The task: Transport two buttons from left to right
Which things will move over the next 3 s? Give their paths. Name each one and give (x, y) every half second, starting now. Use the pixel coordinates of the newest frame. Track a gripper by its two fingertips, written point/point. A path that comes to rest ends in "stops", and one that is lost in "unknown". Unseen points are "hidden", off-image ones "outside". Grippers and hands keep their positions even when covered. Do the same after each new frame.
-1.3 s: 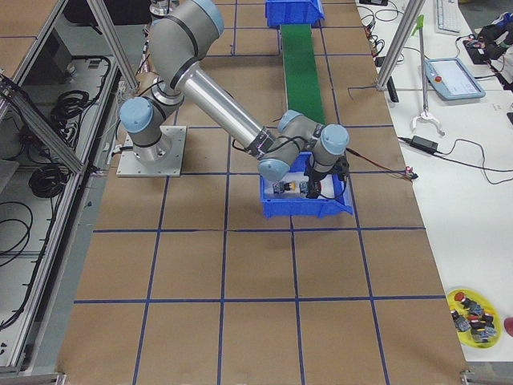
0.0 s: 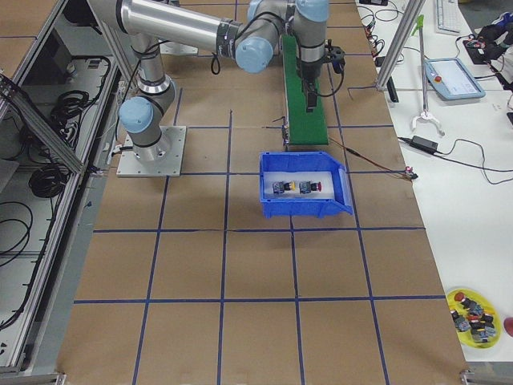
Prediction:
robot's right gripper: (305, 91)/(308, 109) (283, 48)/(283, 65) (276, 44)/(277, 60) stops

